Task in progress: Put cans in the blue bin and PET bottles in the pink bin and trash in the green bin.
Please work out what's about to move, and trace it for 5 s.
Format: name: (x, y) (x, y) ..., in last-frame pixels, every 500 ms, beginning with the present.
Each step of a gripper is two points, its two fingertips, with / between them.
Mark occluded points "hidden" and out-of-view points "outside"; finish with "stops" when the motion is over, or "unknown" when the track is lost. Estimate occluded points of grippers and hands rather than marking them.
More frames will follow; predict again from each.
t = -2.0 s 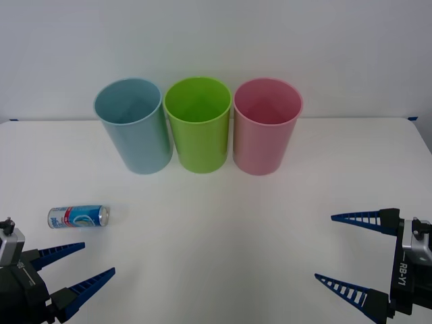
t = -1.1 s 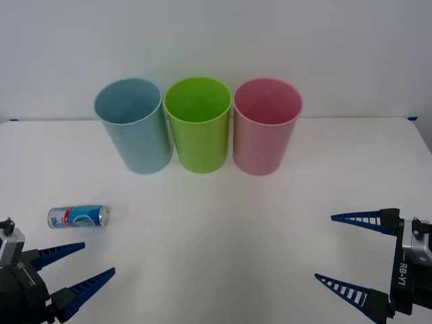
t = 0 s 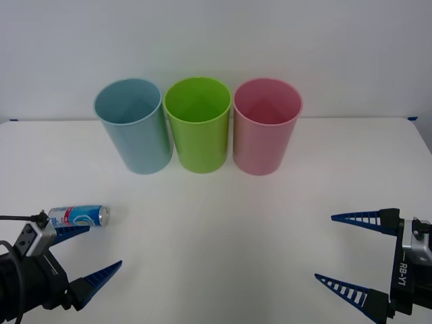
robot's left gripper: (119, 263)/(89, 231) (83, 254)/(61, 212) (68, 239)/(50, 194) (88, 221)/(72, 180) (78, 204)/(67, 163) (76, 208)/(68, 169) (61, 218)/(53, 178) (59, 230)/(53, 190) (71, 236)/(65, 197) (78, 238)/(72, 201) (84, 239)/(78, 202)

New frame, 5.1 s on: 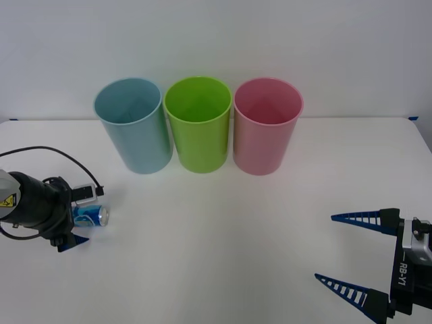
blue soda can: (78, 217) (78, 217) (79, 216) (80, 214) (82, 211) (95, 214) (113, 219) (123, 209) (124, 183) (113, 144) (102, 106)
robot's left gripper: (86, 238)/(80, 202) (88, 237)/(82, 201) (88, 231)/(85, 208) (89, 221)/(89, 211) (89, 213)/(89, 213) (105, 216)/(105, 215) (117, 218)/(117, 217) (134, 208)/(134, 208) (131, 179)/(131, 178) (122, 145)/(122, 144) (107, 99)/(106, 99)

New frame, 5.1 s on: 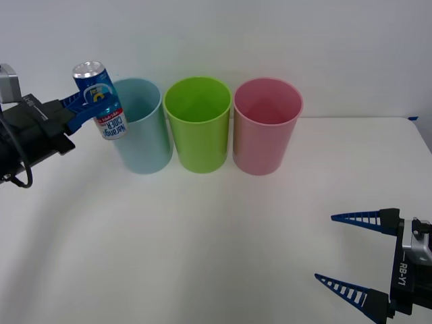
blue soda can: (101, 101) (95, 70) (97, 65) (103, 67) (108, 69) hidden hidden hidden hidden hidden hidden
robot's left gripper: (106, 93)/(105, 93) (98, 62)/(97, 62) (101, 58)/(101, 58) (108, 61)/(108, 61) (112, 63)/(111, 63) (124, 61)/(98, 55) (127, 60)/(93, 52) (122, 49)/(90, 41) (94, 20)/(66, 14) (70, 63)/(47, 48) (67, 145)/(48, 121)

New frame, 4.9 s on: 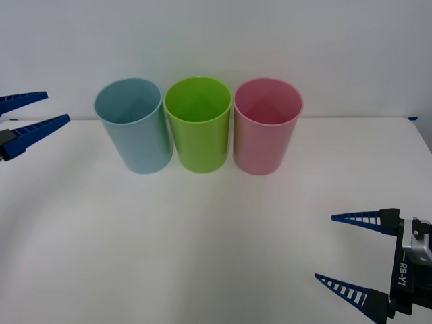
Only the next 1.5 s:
robot's left gripper: (65, 123)/(45, 101) (79, 184)/(59, 156) (101, 227)/(76, 197) (117, 256)/(90, 225)

